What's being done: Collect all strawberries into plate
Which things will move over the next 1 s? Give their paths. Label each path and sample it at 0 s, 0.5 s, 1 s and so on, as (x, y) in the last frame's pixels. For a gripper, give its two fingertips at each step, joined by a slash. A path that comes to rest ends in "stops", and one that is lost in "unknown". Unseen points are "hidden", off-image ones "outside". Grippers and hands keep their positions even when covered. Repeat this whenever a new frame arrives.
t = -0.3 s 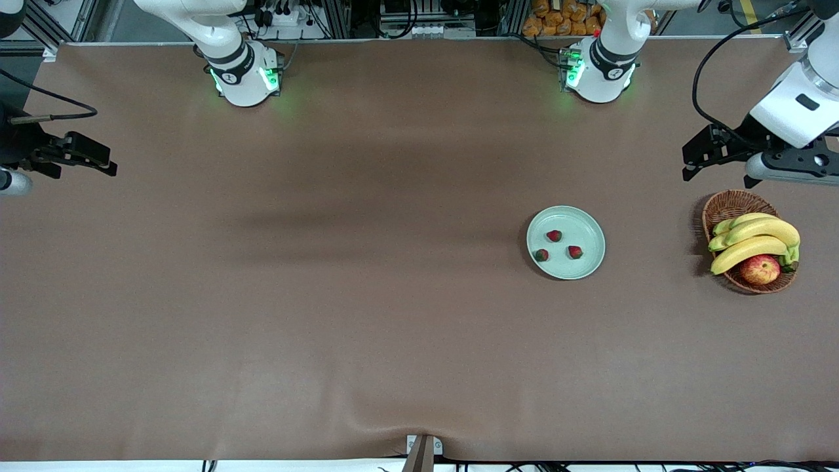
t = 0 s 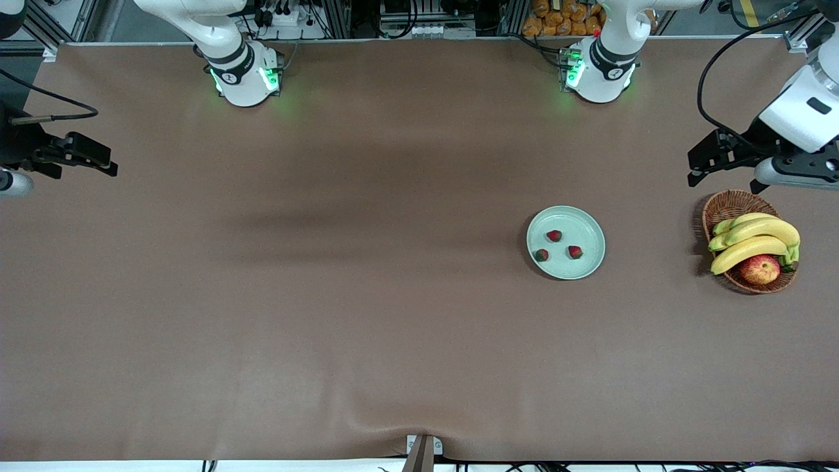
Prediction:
robot's left gripper: (692, 183)/(749, 189) (709, 182)/(767, 186) (709, 182)/(767, 186)

